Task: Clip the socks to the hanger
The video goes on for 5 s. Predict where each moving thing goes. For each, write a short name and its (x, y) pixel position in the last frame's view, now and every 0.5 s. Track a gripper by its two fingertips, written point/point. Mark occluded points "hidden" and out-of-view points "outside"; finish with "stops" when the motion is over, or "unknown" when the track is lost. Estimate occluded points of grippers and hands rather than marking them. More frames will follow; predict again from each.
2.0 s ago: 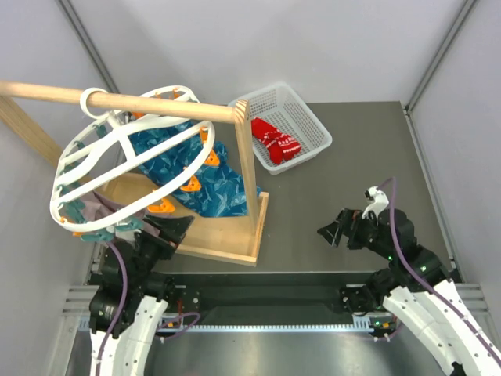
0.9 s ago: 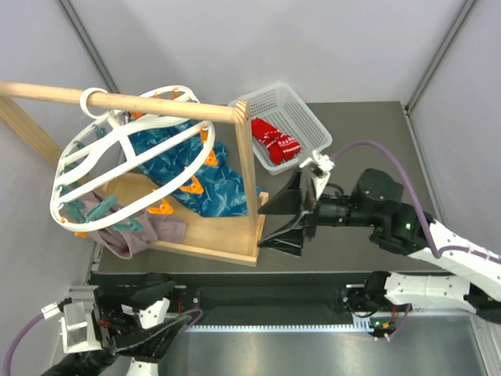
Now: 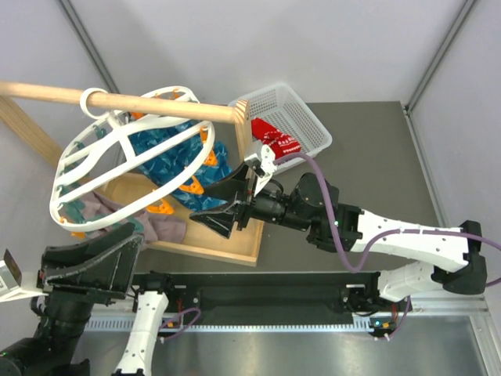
robot's left gripper: (130, 223)/(138, 233) (133, 224)/(139, 233) (139, 224)/(144, 230) (140, 228)/(146, 233) (145, 226)/(150, 230) (146, 223)/(151, 223) (132, 217)/(147, 214) (139, 218)/(153, 213) (158, 221)/(171, 222) (155, 221)/(168, 222) (137, 230)/(153, 233)
robot's right gripper: (190, 214)/(198, 192) (177, 214)/(183, 193) (169, 217)/(172, 200) (163, 219)/(165, 203) (162, 213)/(163, 207) (159, 220)/(160, 215) (163, 214)/(166, 209) (166, 212)/(169, 208) (173, 211)/(177, 204) (193, 226)/(210, 199) (179, 255)/(184, 233)

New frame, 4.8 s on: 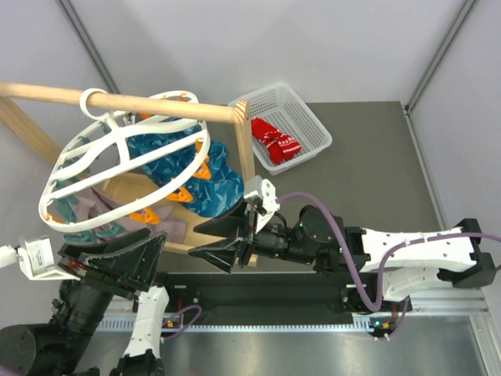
white round clip hanger: (124, 163) (125, 162) (125, 162) (125, 162) (125, 162) (125, 160) (123, 157) (122, 153) (124, 147) (122, 143) (120, 140)
robot's left gripper: (147, 228)/(162, 232) (121, 234)/(139, 235) (120, 235)/(138, 236) (123, 230)/(141, 229) (126, 228)/(143, 227) (131, 227)/(146, 225) (130, 208)/(145, 203) (134, 207)/(150, 202) (138, 202)/(154, 197) (144, 199)/(154, 195) (147, 196)/(151, 194)
robot's right gripper: (188, 249)/(193, 230) (170, 243)/(177, 224) (155, 227)/(163, 209) (147, 229)/(153, 213) (145, 222)/(149, 211) (144, 218)/(145, 215) (146, 215)/(147, 212) (149, 211)/(151, 208) (149, 209)/(150, 206) (146, 211)/(148, 208) (150, 230)/(165, 202)

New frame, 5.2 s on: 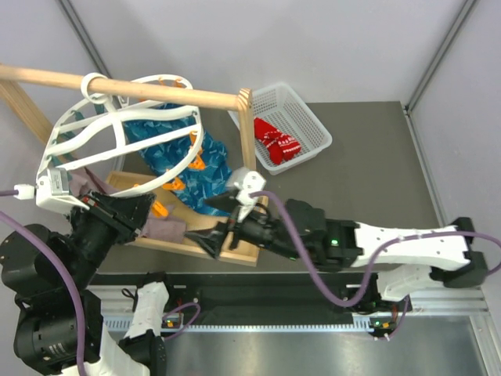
red patterned sock: (282, 143) (282, 143) (282, 143) (281, 143) (280, 142) (286, 133) (290, 141) (288, 143) (287, 143) (288, 136) (285, 148)
red patterned sock: (268, 139) (268, 139) (268, 139) (267, 140) (266, 141) (267, 142) (268, 141) (269, 141) (270, 140) (277, 125) (270, 147)
robot's right gripper: (185, 230)/(203, 202) (293, 191)/(324, 183) (295, 135)/(314, 133) (268, 135)/(285, 131) (278, 133)/(278, 133) (281, 125)/(295, 121) (273, 123)/(290, 118) (274, 144)/(284, 140) (278, 140)/(279, 140) (281, 114)/(283, 113) (271, 138)/(280, 135)

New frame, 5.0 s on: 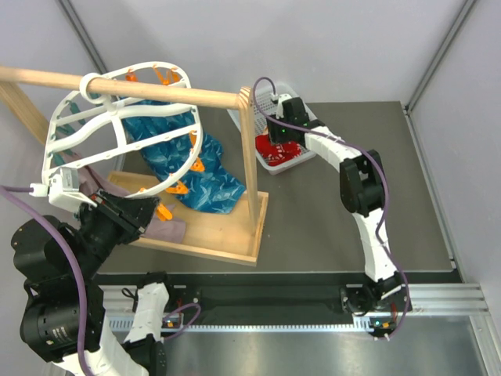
red patterned sock: (285, 149) (285, 150) (287, 147) (286, 149) (285, 148) (288, 144) (293, 144) (265, 235) (227, 258) (201, 239) (194, 235)
robot's right gripper: (270, 139)/(281, 136) (269, 145)/(283, 140) (272, 139)/(283, 135) (262, 139)/(273, 135) (269, 141)/(269, 141) (279, 124)/(279, 124) (292, 126)/(292, 126) (264, 223)/(264, 223) (225, 241)/(225, 241) (200, 221)/(200, 221) (190, 220)/(190, 220)

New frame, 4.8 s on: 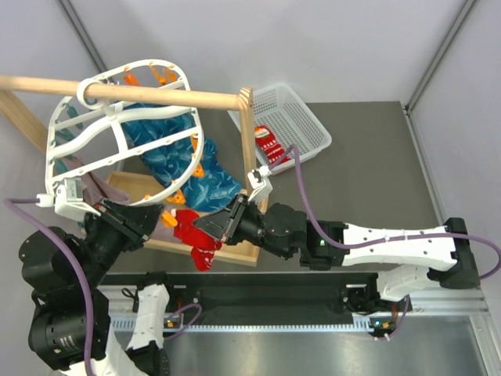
white round clip hanger: (124, 134) (124, 134) (124, 134) (127, 139) (121, 149) (121, 149) (121, 148) (121, 146) stops
red patterned sock: (196, 237) (189, 232) (182, 229) (180, 234) (163, 221) (165, 225) stops
robot's left gripper: (159, 206)/(162, 205) (159, 206)/(162, 204) (159, 206)/(162, 205) (155, 215)/(174, 206) (141, 229)/(164, 227) (136, 253)/(144, 253) (155, 219)/(159, 224) (173, 216)/(175, 223) (172, 225)/(176, 238) (164, 208)/(167, 222) (172, 196)/(172, 203)
robot's right gripper: (195, 222)/(195, 222) (187, 217)/(187, 217) (178, 214)/(178, 214) (175, 213)/(178, 214) (192, 229)/(206, 225) (209, 247)/(221, 237) (207, 242)/(216, 233) (217, 225)/(227, 216) (201, 207)/(221, 186) (179, 199)/(195, 175) (177, 188)/(189, 168)

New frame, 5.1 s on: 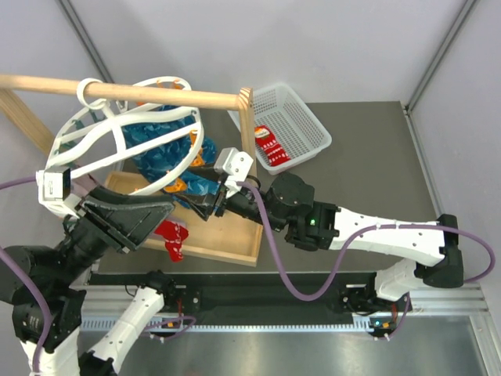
white round clip hanger: (123, 143) (122, 145) (122, 145) (123, 142) (123, 142) (125, 134) (125, 128) (123, 126) (124, 122) (128, 116) (131, 114)
red patterned sock: (167, 228) (164, 226) (165, 227) (166, 226) (168, 228) (174, 223) (167, 214) (163, 205) (165, 205) (165, 205) (163, 208)
robot's left gripper: (171, 196)/(171, 203) (161, 200)/(160, 207) (158, 201)/(157, 203) (161, 197)/(162, 197) (147, 191)/(154, 191) (156, 189)/(164, 189) (163, 197)/(174, 196) (154, 193)/(166, 189) (156, 190)/(167, 185) (164, 185)/(172, 180) (164, 183)/(168, 176)
robot's right gripper: (175, 190)/(186, 169) (169, 197)/(174, 182) (168, 190)/(173, 177) (167, 188)/(169, 184) (167, 190)/(169, 187) (168, 180)/(170, 177) (167, 185)/(169, 182) (169, 187)/(171, 184) (169, 187)/(171, 184) (166, 190)/(168, 186) (162, 190)/(164, 186)

